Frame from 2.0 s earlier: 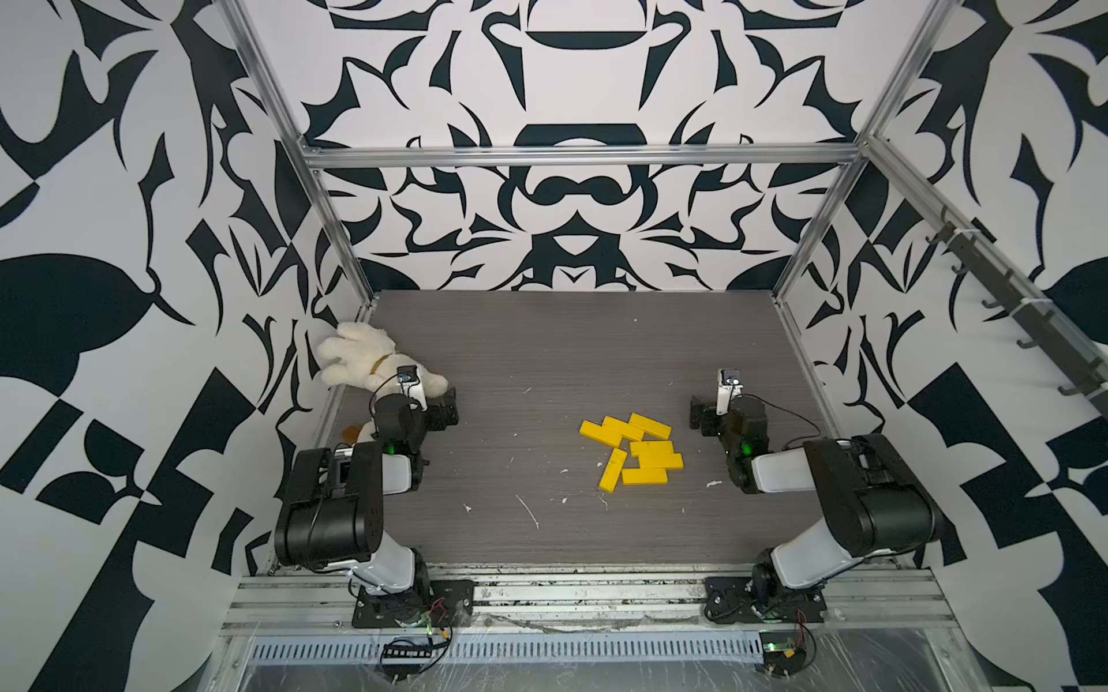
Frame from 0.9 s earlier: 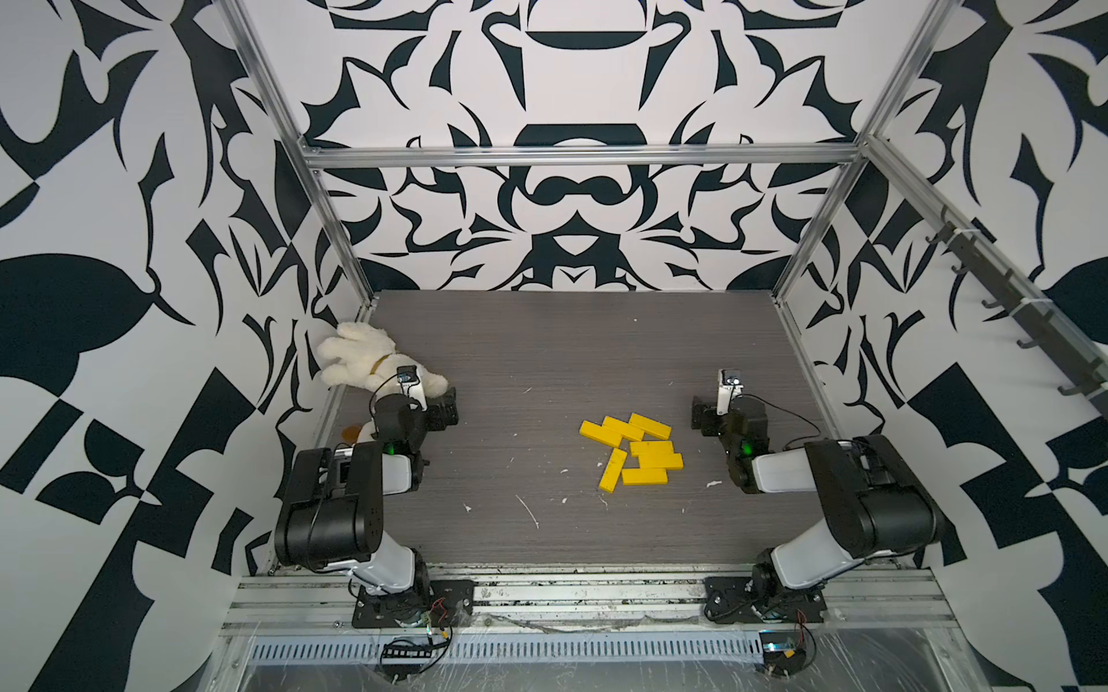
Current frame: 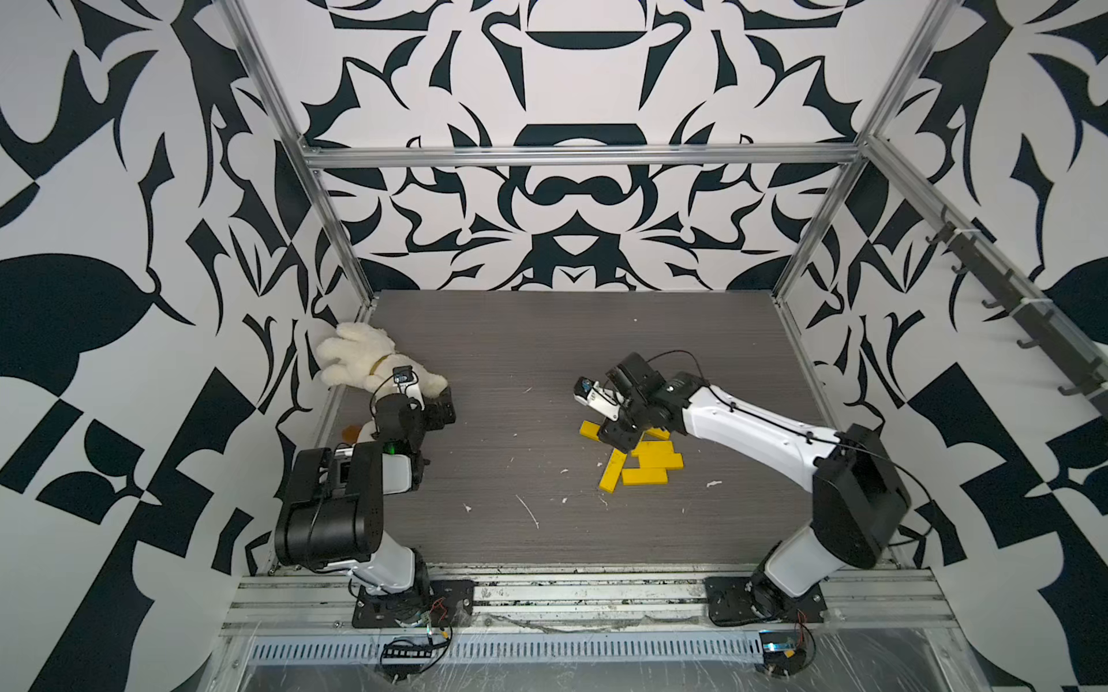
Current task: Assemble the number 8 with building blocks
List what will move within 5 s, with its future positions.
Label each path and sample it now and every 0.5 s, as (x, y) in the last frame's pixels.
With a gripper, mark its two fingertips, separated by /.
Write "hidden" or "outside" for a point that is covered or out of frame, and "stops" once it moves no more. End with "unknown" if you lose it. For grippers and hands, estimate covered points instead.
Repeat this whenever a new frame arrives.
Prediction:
yellow block: (601, 432) (601, 432) (598, 432) (590, 431) (582, 430) (569, 418) (566, 412) stops
left gripper: (448, 393)/(452, 419) (448, 393)/(452, 419) (448, 393)/(452, 419) (448, 393)/(452, 419) (448, 393)/(452, 419) (448, 393)/(452, 419) (448, 393)/(452, 419) (447, 393)/(452, 419) (454, 377)/(457, 407) (476, 365)/(481, 386) (475, 364)/(480, 384)
right gripper: (602, 445)/(613, 424) (593, 450)/(605, 425) (586, 450)/(601, 425) (580, 439)/(596, 423) (573, 429)/(591, 421) (559, 415)/(580, 413) (556, 412)/(577, 410) (567, 407)/(585, 397) (623, 440)/(636, 420) (613, 426)/(629, 410) (623, 439)/(635, 419)

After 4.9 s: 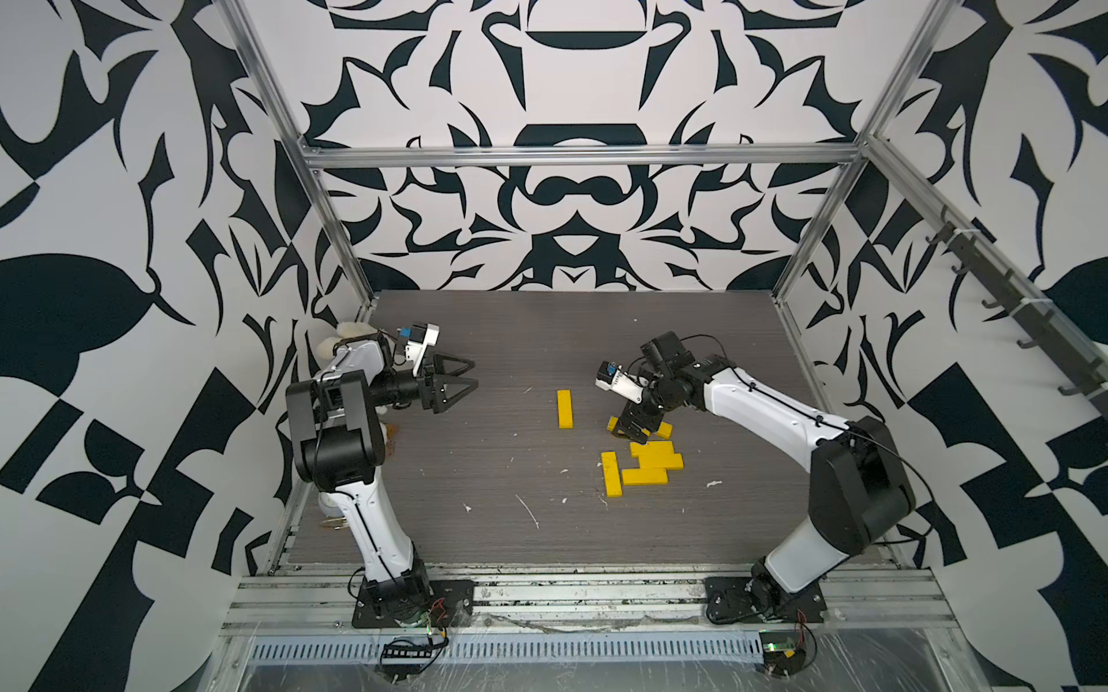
yellow block: (628, 429) (628, 429) (628, 429) (628, 429) (628, 432) (618, 415) (604, 388) (597, 391) stops
left gripper: (474, 363)/(478, 384) (479, 368)/(491, 387) (481, 370)/(497, 388) stops
right gripper: (623, 439)/(635, 419) (622, 439)/(633, 419) (618, 448)/(630, 420) (618, 445)/(630, 420) (627, 441)/(632, 422) (620, 424)/(623, 405) (609, 396)/(611, 379) (602, 400)/(604, 382) (597, 400)/(599, 382) stops

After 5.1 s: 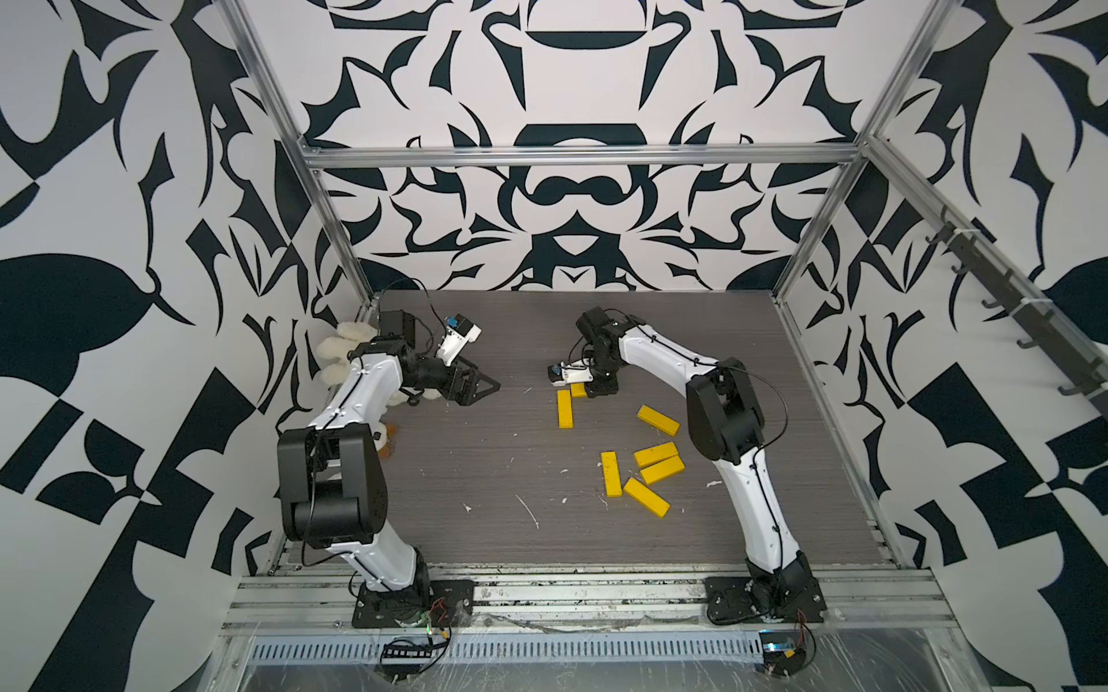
yellow block: (658, 420) (658, 420) (658, 420) (658, 420) (658, 420) (658, 420) (658, 420) (657, 421) (650, 422) (631, 424) (611, 428)
right gripper: (592, 398)/(594, 381) (591, 397)/(592, 381) (590, 404)/(592, 377) (598, 386)/(604, 360) (588, 361)/(609, 350) (635, 429)/(651, 406) (652, 436)/(666, 412) (652, 433)/(663, 412) (645, 431)/(654, 413) (627, 433)/(632, 415) (607, 438)/(611, 419)

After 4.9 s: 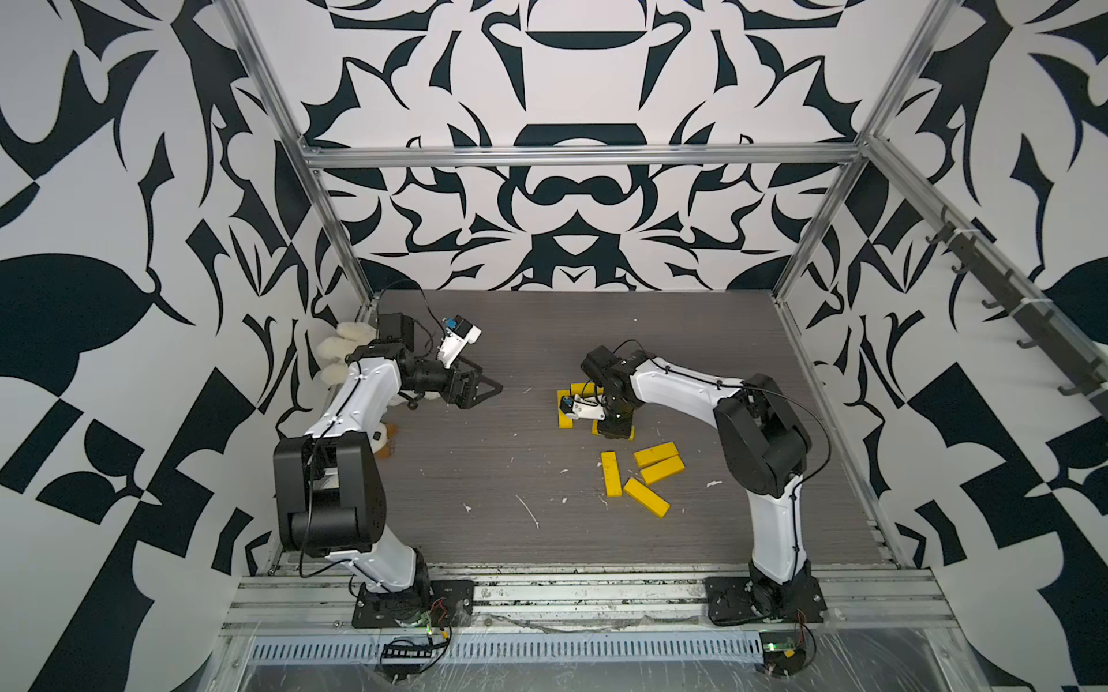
right gripper: (609, 438)/(613, 419) (599, 442)/(601, 423) (595, 442)/(597, 423) (592, 439)/(594, 420) (592, 439)/(594, 420) (592, 439)/(594, 420) (592, 438)/(594, 419) (592, 433)/(594, 409) (613, 432)/(618, 405) (619, 443)/(637, 422) (603, 467)/(634, 462)

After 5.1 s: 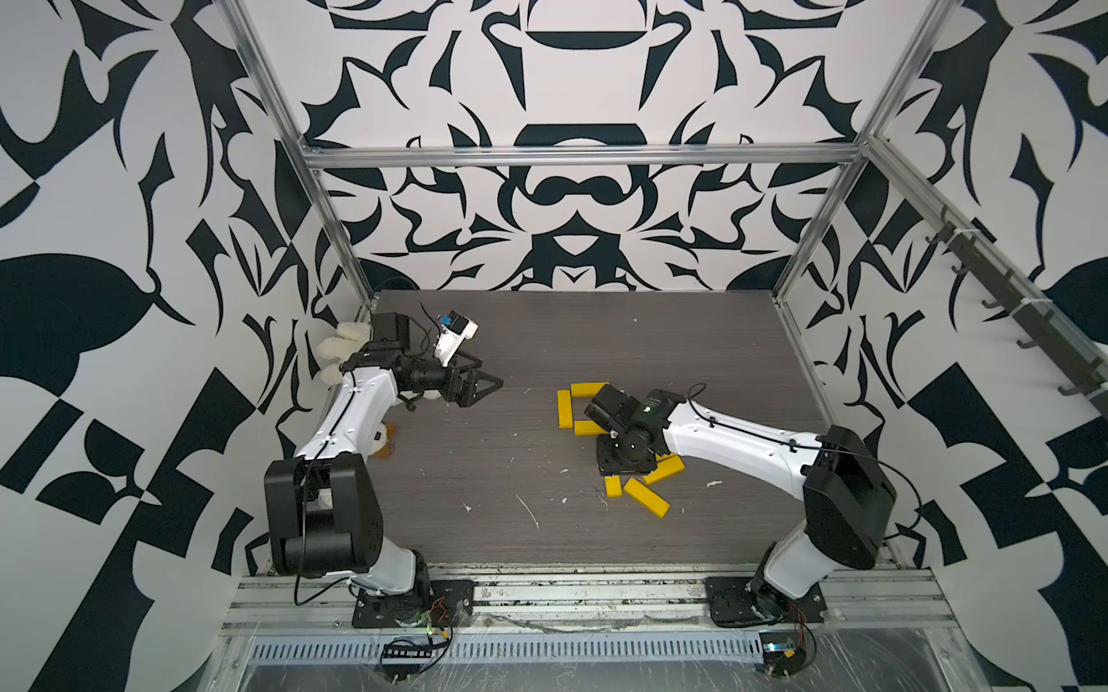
yellow block: (611, 474) (615, 474) (613, 473) (613, 470) (617, 460) (632, 424) (635, 415) (630, 411) stops
right gripper: (601, 471)/(634, 467) (599, 481)/(630, 477) (601, 480)/(625, 476) (601, 475)/(625, 472) (605, 463)/(629, 460) (624, 425)/(646, 422) (625, 415)/(646, 411) (619, 411)/(640, 407) stops

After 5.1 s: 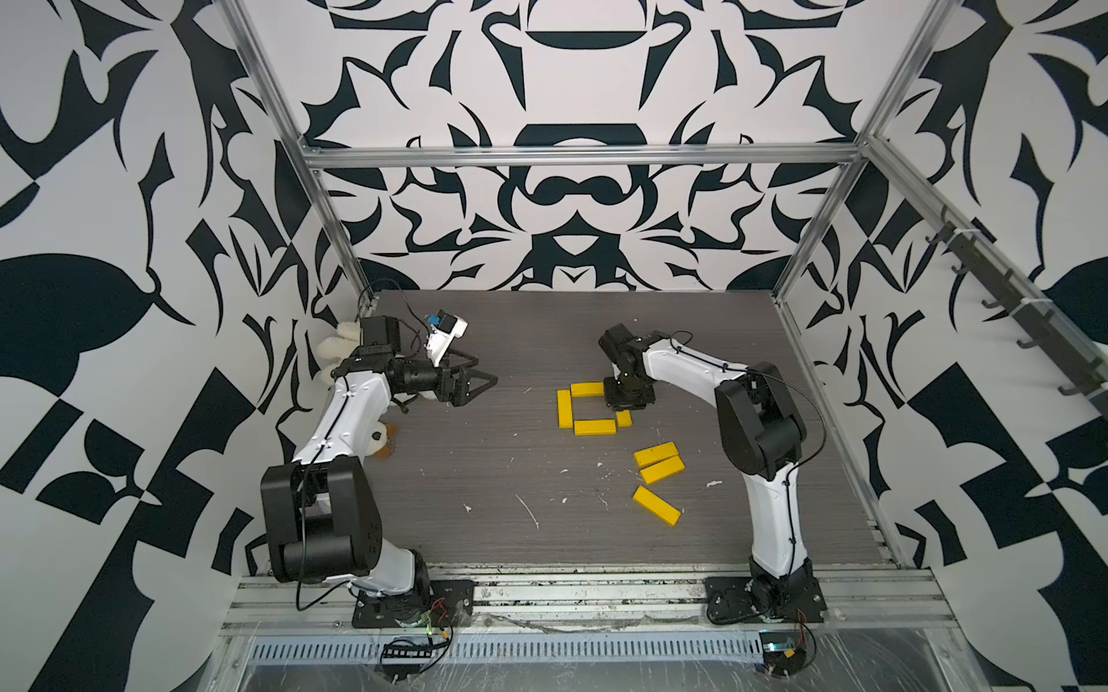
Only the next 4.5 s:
right gripper: (611, 408)/(632, 405) (609, 408)/(630, 405) (608, 408)/(632, 405) (609, 411)/(636, 406) (627, 443)/(653, 430) (655, 531)/(672, 503) (643, 528)/(666, 500) (641, 523)/(664, 500) (641, 517)/(663, 500) (641, 512)/(662, 500)

